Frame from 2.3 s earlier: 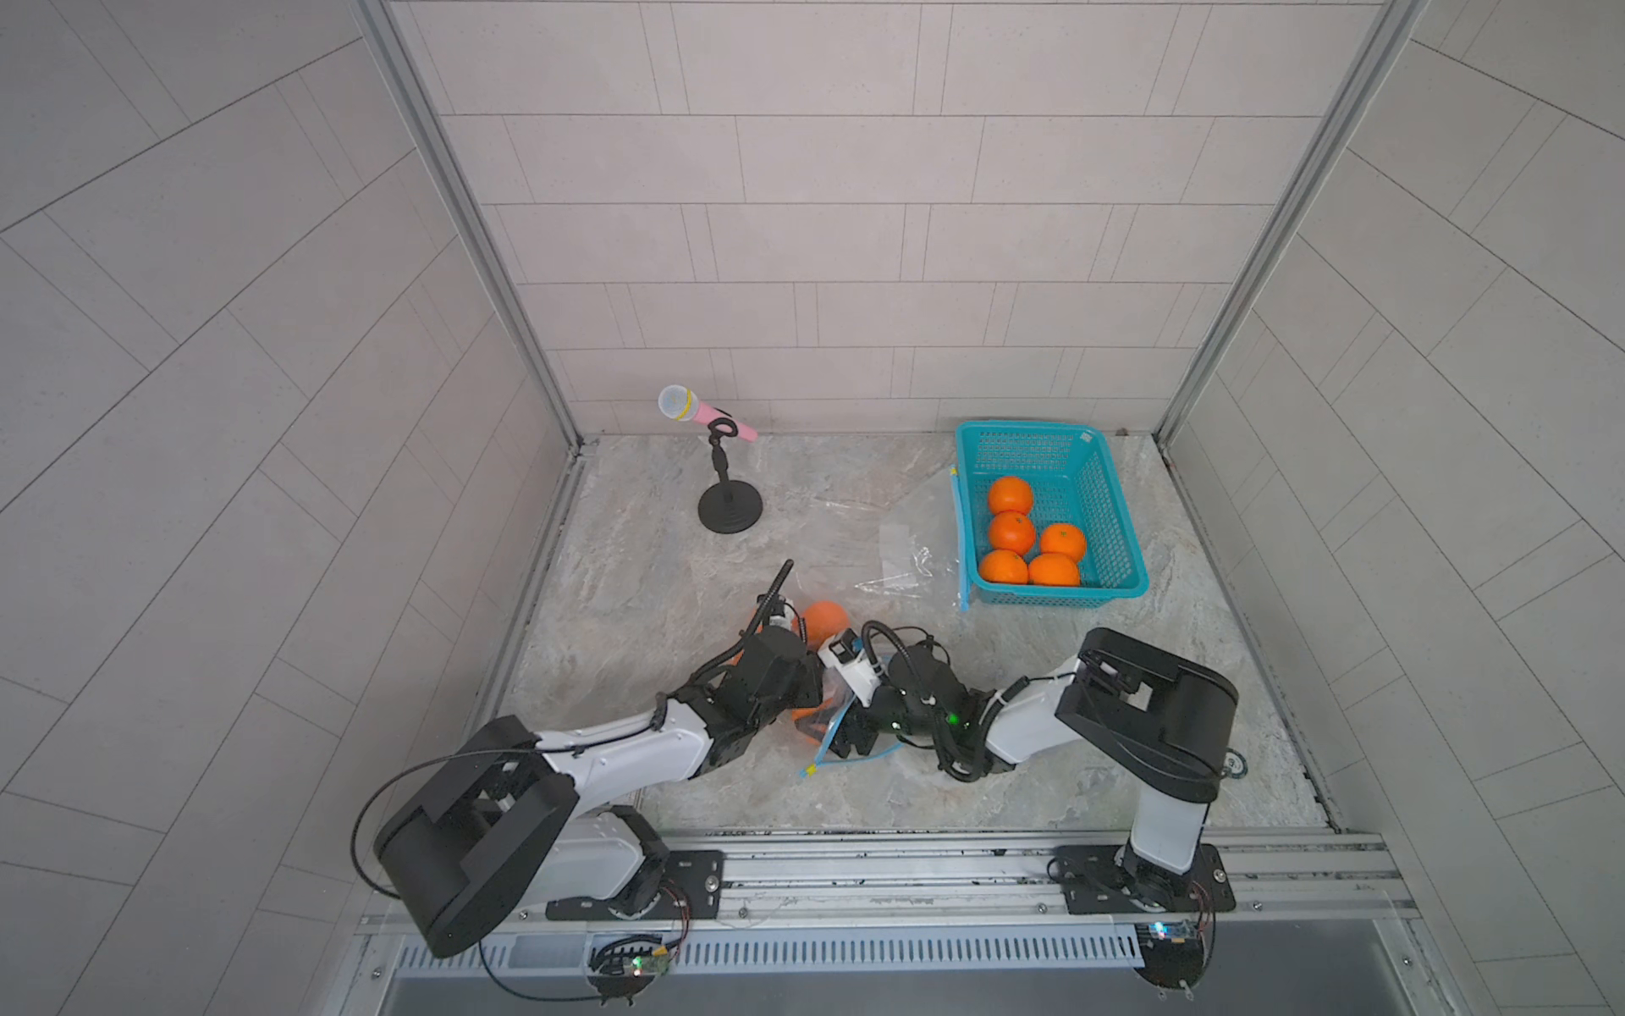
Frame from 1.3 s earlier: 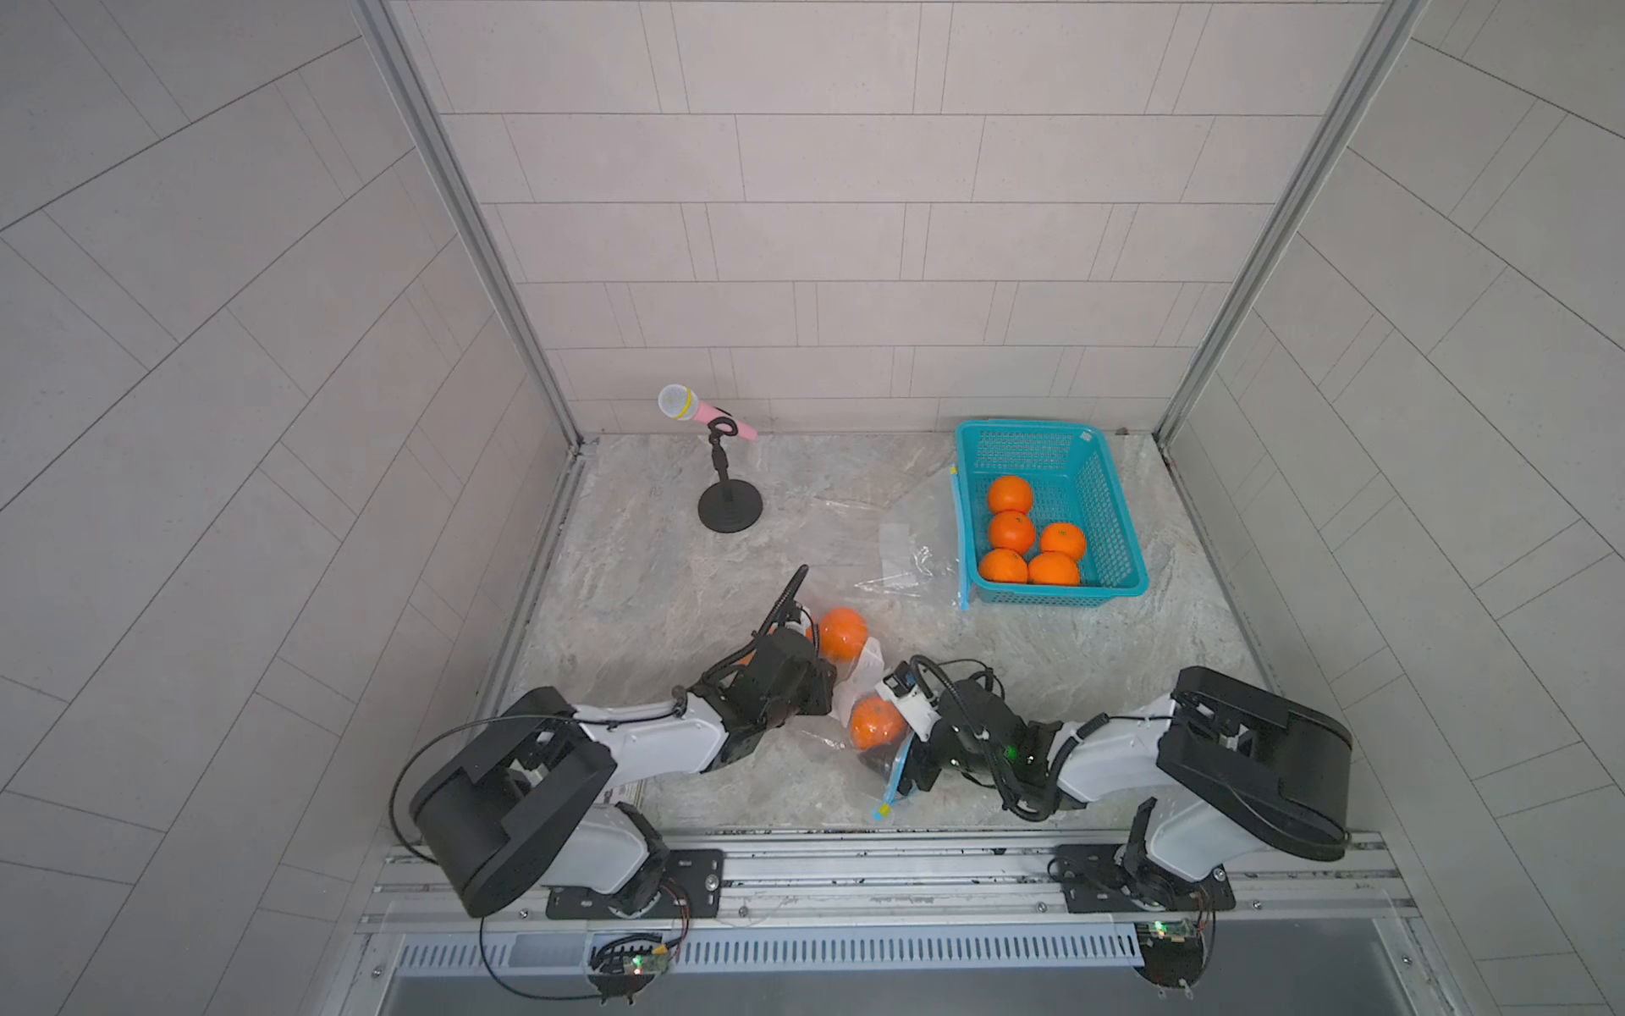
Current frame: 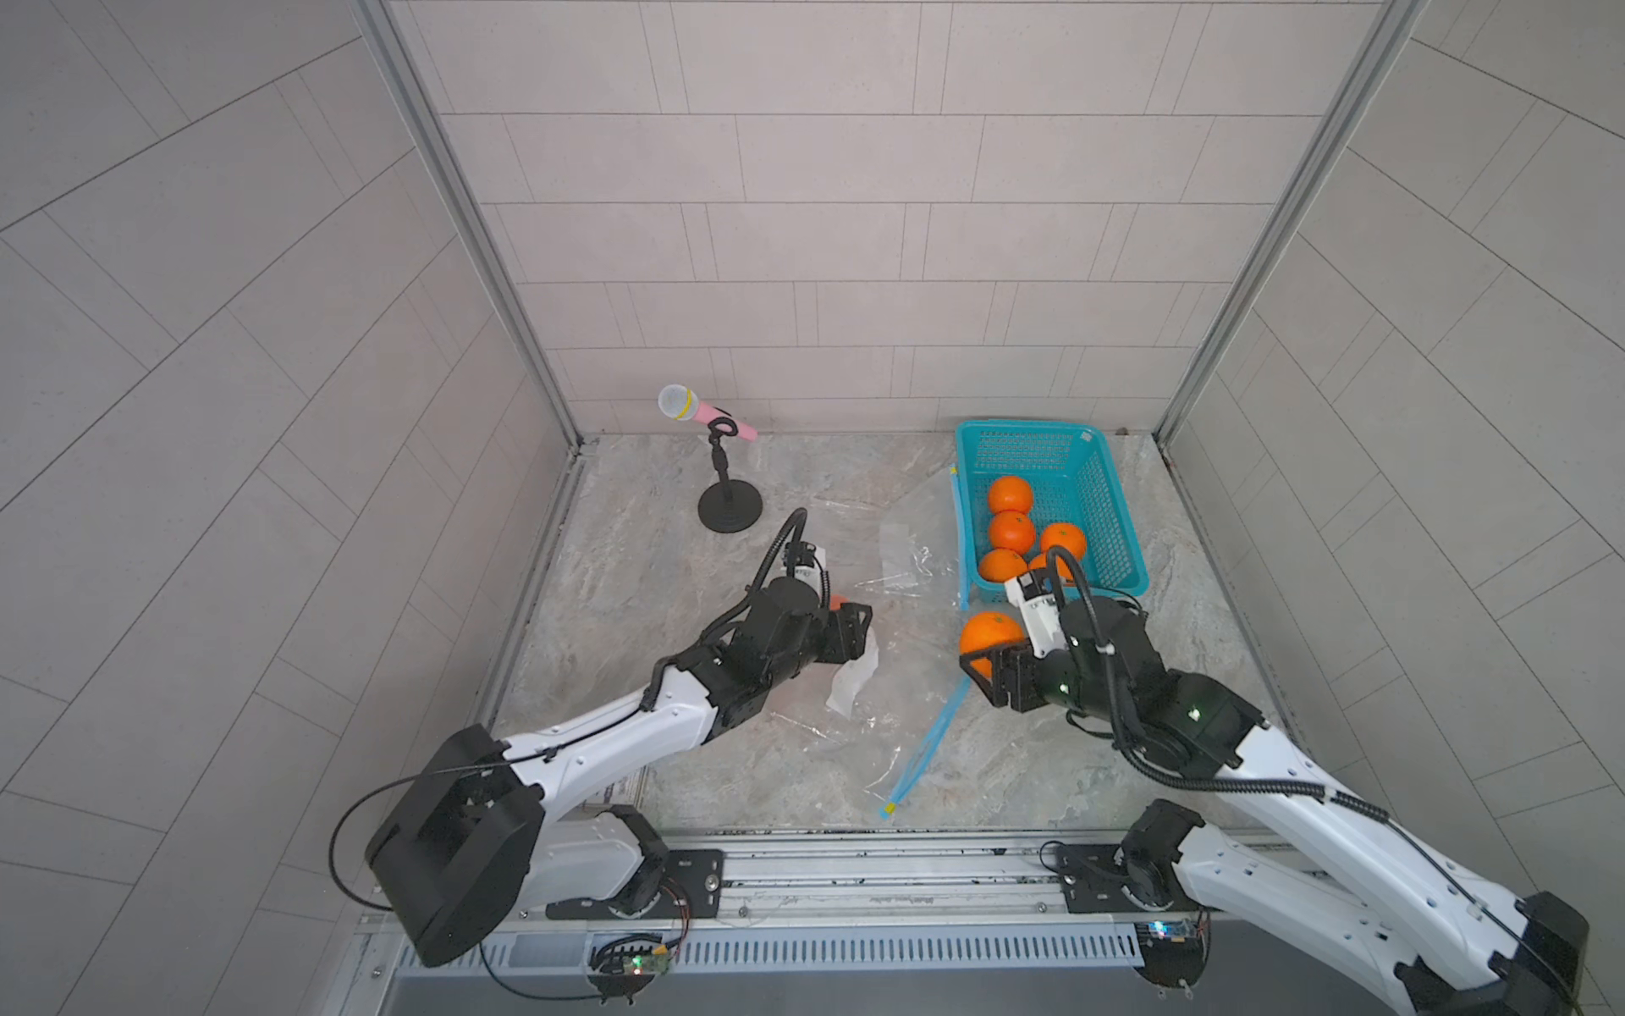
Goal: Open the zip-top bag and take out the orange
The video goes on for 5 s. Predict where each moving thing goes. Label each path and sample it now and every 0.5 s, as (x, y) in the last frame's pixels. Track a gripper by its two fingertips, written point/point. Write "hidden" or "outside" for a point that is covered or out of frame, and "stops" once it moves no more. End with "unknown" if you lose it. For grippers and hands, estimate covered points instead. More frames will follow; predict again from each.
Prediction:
clear zip-top bag with blue seal: (848, 698) (848, 698) (848, 698) (848, 698) (848, 698) (848, 698) (848, 698) (844, 695) (838, 691) (835, 678) (830, 670)
orange: (990, 643) (1033, 577) (1066, 536) (1055, 538) stops
orange: (1061, 544) (1061, 544) (1061, 544) hidden hidden hidden (1056, 505) stops
left gripper: (871, 610)/(861, 650) (934, 591)/(919, 636) (988, 589)/(970, 635) (978, 597)/(960, 644) (967, 605)/(950, 653) (920, 617)/(904, 670) (858, 614)/(847, 659) (844, 604)/(837, 644) (843, 594)/(838, 630) (851, 599)/(838, 643) (843, 586)/(835, 623)
right gripper: (962, 660)/(1006, 638) (1006, 580)/(1041, 560) (1041, 526)/(1069, 511) (1031, 527)/(1064, 514) (1021, 528)/(1059, 518) (1009, 542)/(1018, 510) (953, 717)/(975, 685) (913, 754)/(938, 721) (881, 747)/(901, 711) (861, 698)/(886, 673) (850, 684)/(877, 660)

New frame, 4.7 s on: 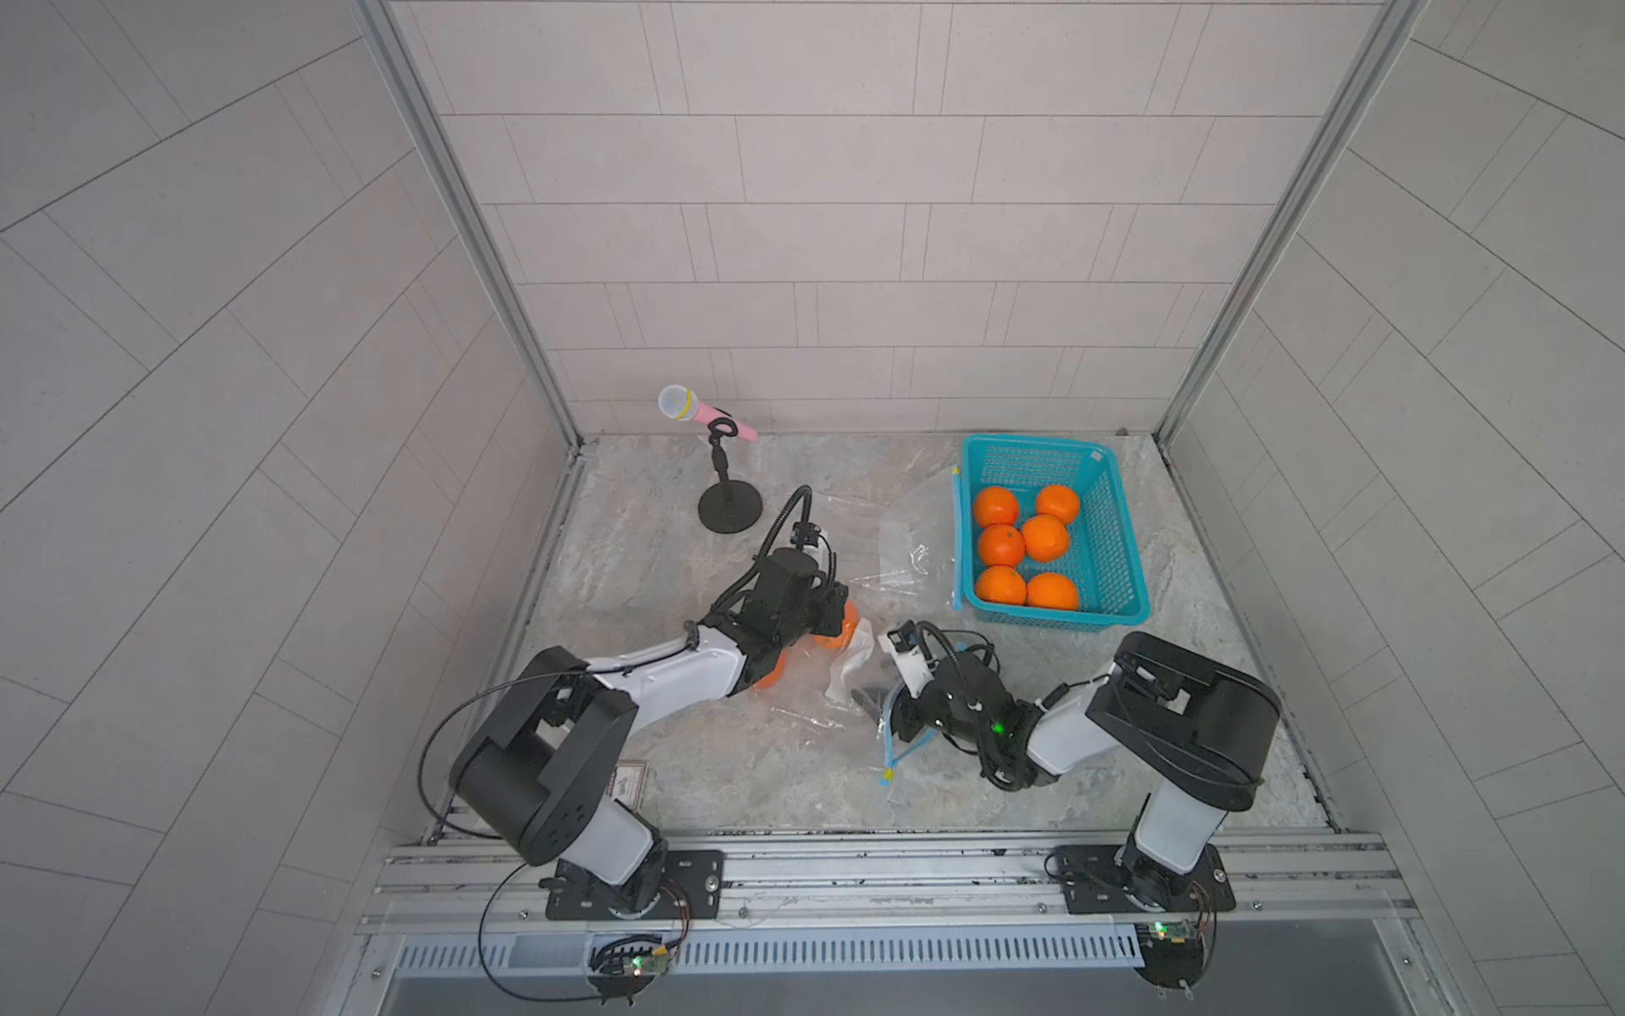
clear zip-top bag with blue seal: (833, 676) (828, 664) (812, 645) (808, 645) (815, 657) (816, 669) (811, 664) (810, 664) (811, 676) (812, 691) (812, 698)
orange: (833, 625) (822, 616) (815, 607) (823, 613) (840, 637) (847, 660) (846, 658) (883, 676) (959, 648) (1044, 600) (1084, 571)
orange: (764, 665) (762, 661) (754, 658) (755, 656) (758, 657) (752, 661) (747, 667) (743, 672) (736, 669) (730, 663) (726, 661)
left gripper: (848, 589)/(838, 630) (839, 583)/(833, 616) (825, 579)/(820, 612) (833, 575)/(826, 611) (844, 584)/(833, 619) (841, 598)/(834, 635) (836, 609)/(831, 646) (832, 605)/(827, 642) (889, 612)/(877, 653) (970, 625)/(947, 671) (1000, 636)/(972, 686)
right gripper: (853, 696)/(881, 671) (846, 674)/(874, 650) (820, 650)/(845, 622) (828, 655)/(852, 629) (866, 693)/(889, 664) (873, 712)/(898, 679) (834, 688)/(865, 655) (859, 700)/(890, 662) (933, 664)/(964, 629) (1015, 602)/(1046, 575) (1054, 564)/(1085, 542)

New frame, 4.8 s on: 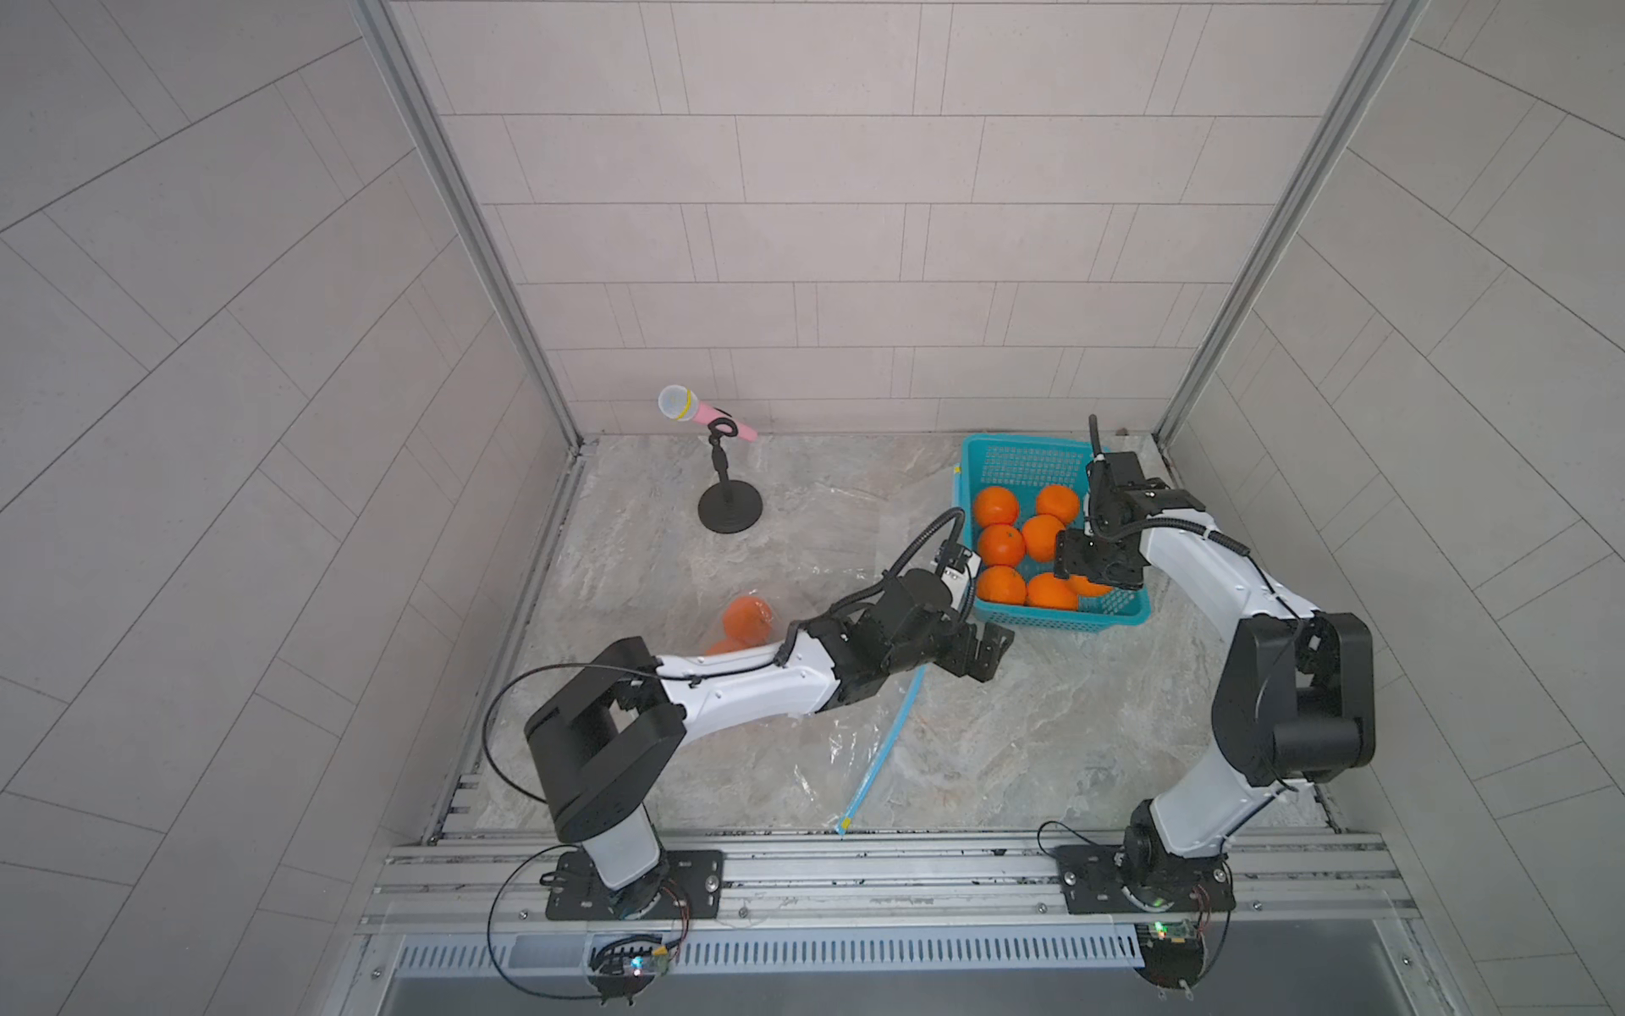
orange: (726, 660) (726, 661) (726, 663) (726, 663) (726, 663) (738, 666) (755, 669) (787, 681) (812, 704) (836, 717) (858, 728)
orange: (747, 620) (747, 620) (747, 620) (747, 620) (747, 620) (752, 619) (762, 616) (784, 630) (801, 653) stops
left gripper: (1013, 632)/(985, 681) (986, 641)/(958, 692) (958, 649)/(930, 704) (882, 647)/(866, 698) (773, 637)/(777, 682) (745, 628)/(752, 671) (738, 616)/(745, 660) (755, 619)/(758, 663) (769, 637)/(772, 680) (775, 643)/(778, 686) (779, 647)/(783, 689)
right gripper: (1059, 569)/(1089, 546) (1048, 558)/(1080, 538) (1038, 548)/(1070, 529) (993, 610)/(1026, 590) (925, 722)/(958, 697) (890, 745)/(922, 719) (868, 748)/(898, 719) (859, 746)/(888, 716) (841, 738)/(872, 710) (842, 741)/(875, 712) (847, 747)/(884, 716)

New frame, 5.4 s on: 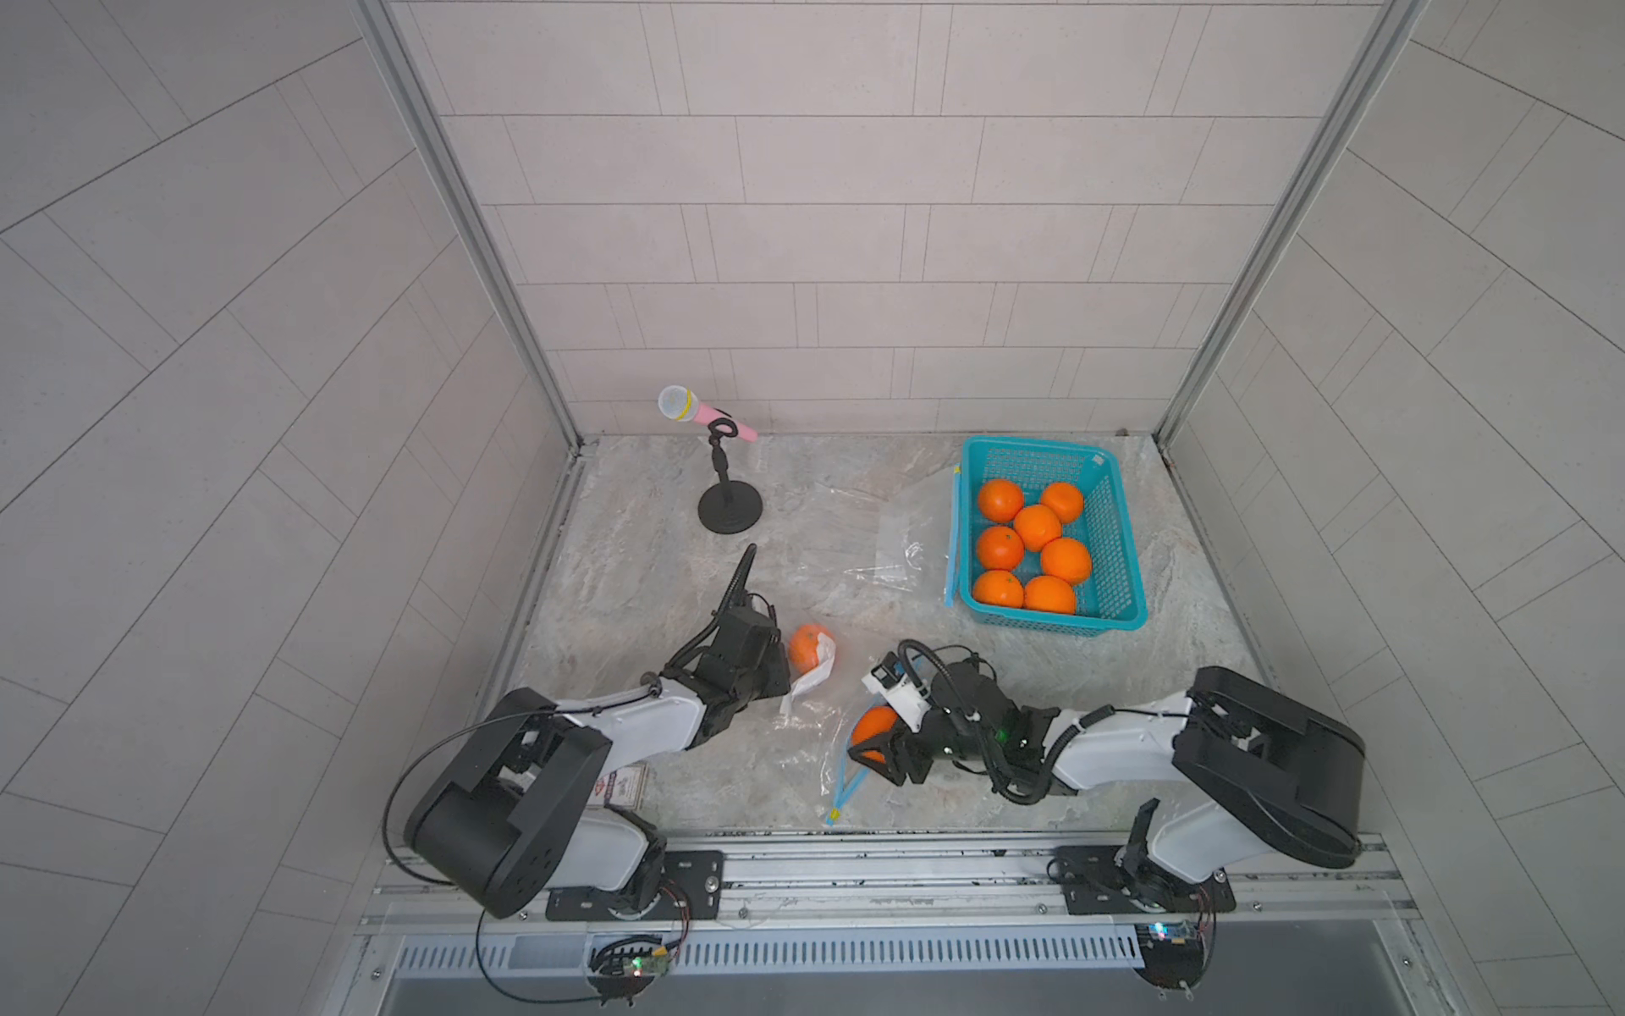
clear zip-top bag with blue seal: (810, 709) (814, 686) (828, 688) (828, 688) (828, 688) (828, 688) (828, 688) (825, 683) (821, 679) (817, 671) (815, 660)
orange: (876, 737) (959, 641) (1061, 584) (1094, 586) (1085, 583) stops
orange: (810, 650) (805, 635) hidden hidden hidden hidden (830, 632) (835, 627) (832, 626) (824, 621) (819, 611)
left gripper: (782, 650)/(787, 691) (809, 609)/(811, 657) (873, 599)/(866, 652) (968, 628)/(940, 676) (940, 631)/(916, 684) (911, 635)/(891, 691) (840, 594)/(833, 638) (845, 599)/(835, 640) (844, 586)/(837, 630) (836, 577)/(833, 619) (829, 577)/(828, 616)
right gripper: (851, 752)/(891, 719) (926, 646)/(972, 630) (1028, 581)/(1069, 564) (1066, 576)/(1099, 559) (1055, 571)/(1088, 555) (1044, 566)/(1077, 551) (965, 607)/(1003, 594) (891, 770)/(917, 734) (870, 753)/(898, 720) (847, 728)/(878, 701) (830, 698)/(862, 675)

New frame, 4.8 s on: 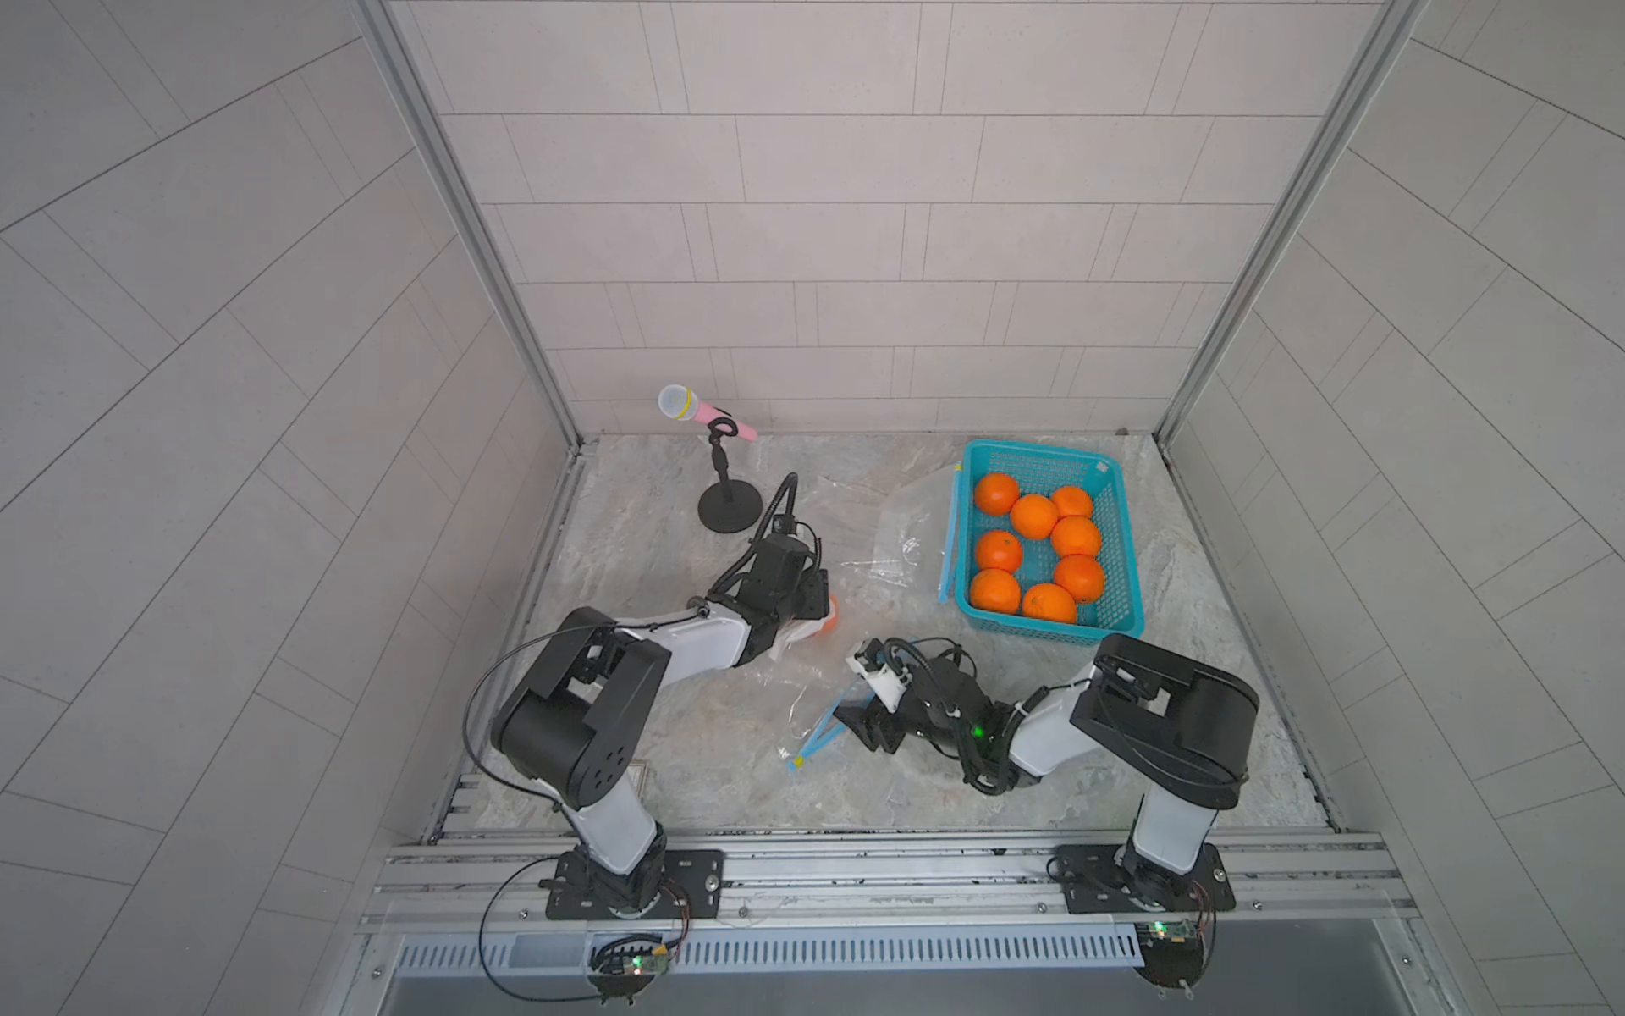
orange: (815, 615) (826, 606) (828, 609) (842, 628) (861, 652) (919, 664) (1027, 568) (1039, 525) (1036, 533) (1040, 538) (1043, 547)
left gripper: (825, 574)/(825, 615) (836, 580)/(832, 617) (834, 586)/(829, 623) (831, 597)/(828, 635) (830, 602)/(823, 638) (832, 590)/(829, 625) (920, 593)/(901, 641) (964, 611)/(937, 659) (974, 617)/(946, 663) (965, 615)/(937, 665) (950, 609)/(924, 661)
right gripper: (833, 711)/(866, 688) (826, 679)/(855, 654) (823, 657)/(849, 629) (823, 657)/(854, 625) (834, 667)/(871, 638) (887, 670)/(929, 648) (1000, 575)/(1027, 549) (1012, 527)/(1038, 503) stops

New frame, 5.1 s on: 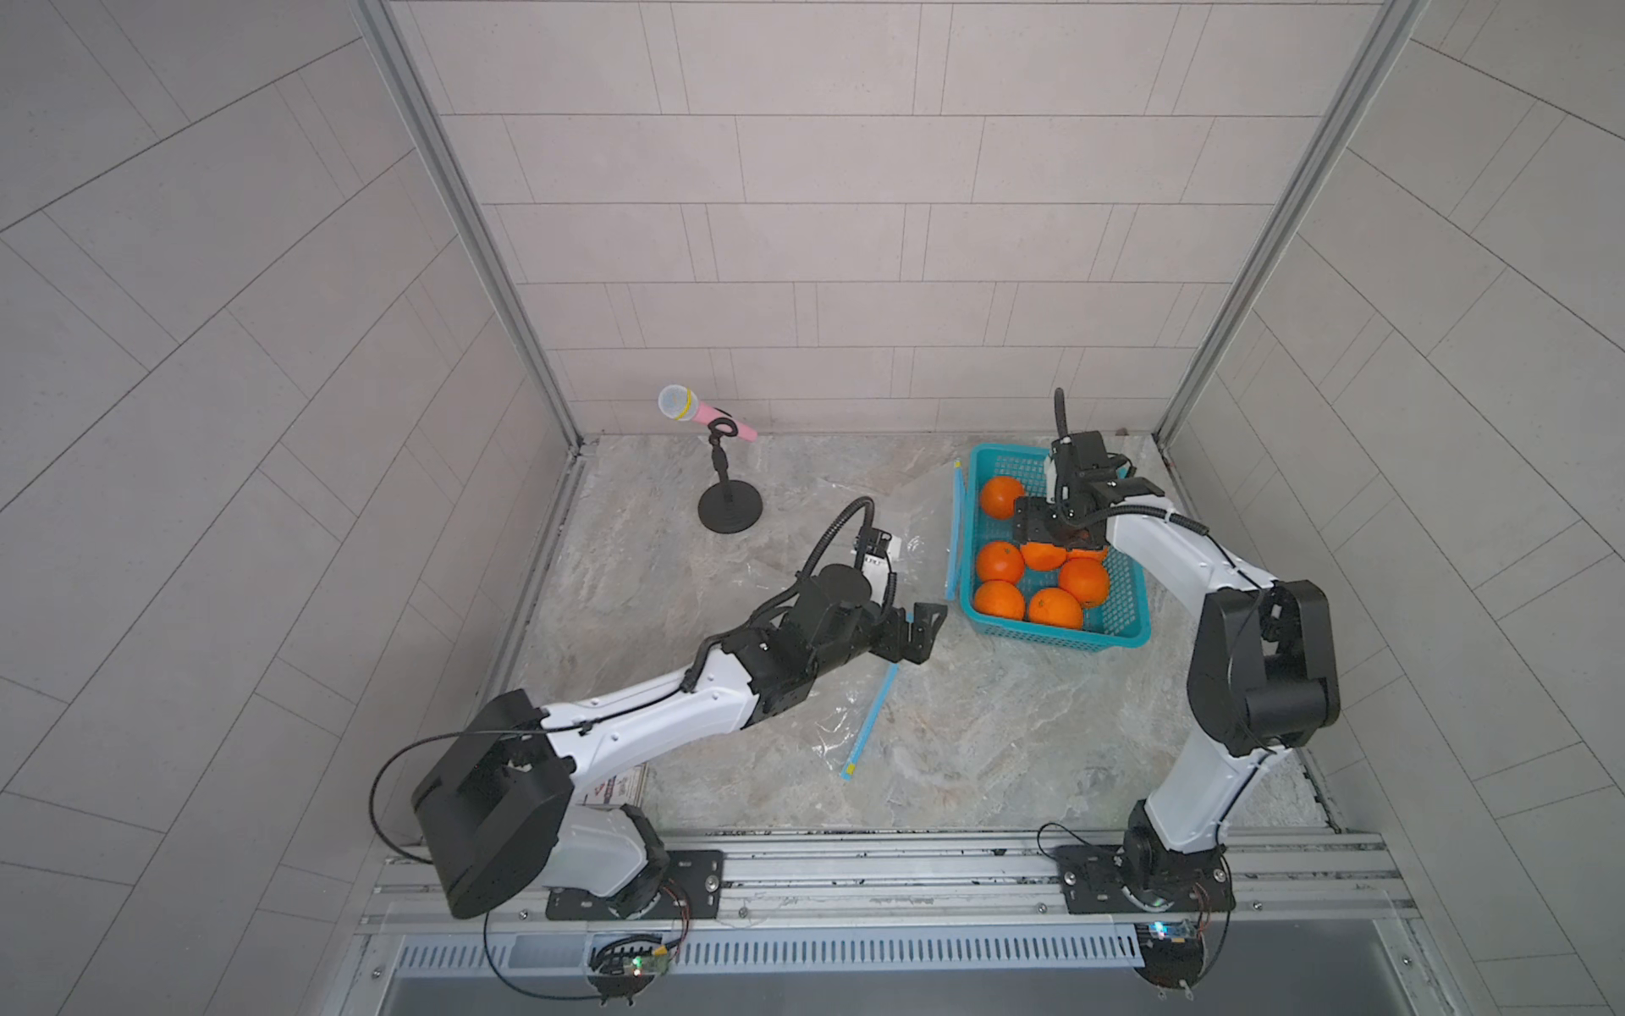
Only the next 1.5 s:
left gripper: (947, 607)/(922, 660) (819, 580)/(810, 636) (705, 585)/(714, 634) (686, 597)/(696, 640)
right gripper: (1016, 536)/(1028, 503) (1034, 562)/(1046, 524) (1060, 599)/(1065, 555) (1061, 602)/(1072, 561)

